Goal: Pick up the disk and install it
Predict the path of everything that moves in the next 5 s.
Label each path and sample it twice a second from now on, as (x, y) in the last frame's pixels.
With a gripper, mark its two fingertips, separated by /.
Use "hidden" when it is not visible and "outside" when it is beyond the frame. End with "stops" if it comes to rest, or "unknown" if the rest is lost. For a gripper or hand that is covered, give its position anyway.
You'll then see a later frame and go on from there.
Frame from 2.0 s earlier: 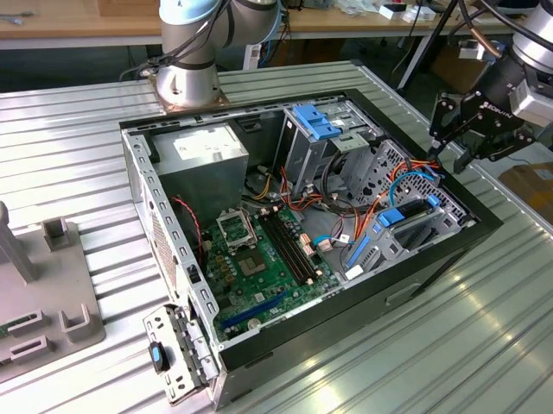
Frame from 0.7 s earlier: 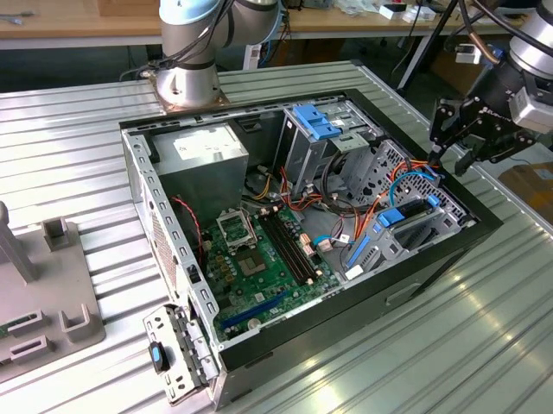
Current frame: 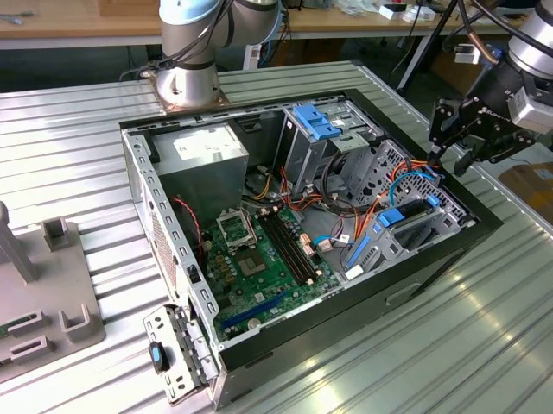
gripper: (435, 161)/(460, 169) (435, 161)/(460, 169) (436, 163)/(456, 169) (436, 162)/(455, 168) (435, 162)/(454, 168) (434, 161)/(454, 167) (434, 161)/(454, 167) (437, 162)/(450, 166) (439, 163)/(448, 166) (441, 164)/(446, 165) (444, 160)/(449, 161)

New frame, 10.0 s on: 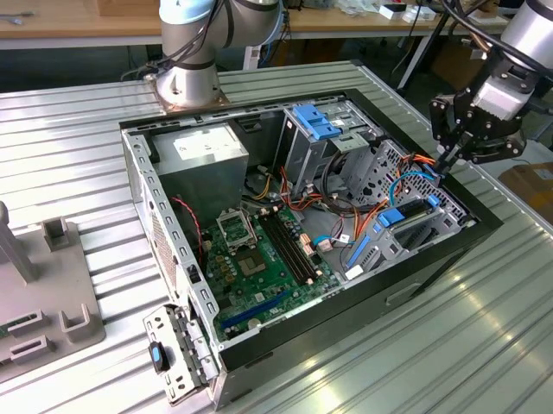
black SATA power connector: (439, 166) (437, 166) (434, 167) (431, 169) (428, 171) (425, 173) (424, 175) (423, 178) (422, 181) (421, 184) (421, 187)
blue SATA data cable: (411, 181) (411, 181) (411, 181) (410, 182) (409, 183) (408, 183) (407, 185) (407, 187) (406, 189) stops
gripper: (442, 165)/(447, 168) (438, 167)/(443, 170) (438, 168)/(443, 171) (439, 168)/(443, 171) (438, 169)/(442, 172) (426, 174)/(430, 178) (425, 175)/(429, 179) (422, 178)/(426, 181) (423, 180)/(427, 184) (424, 184)/(428, 187) (423, 190)/(426, 193)

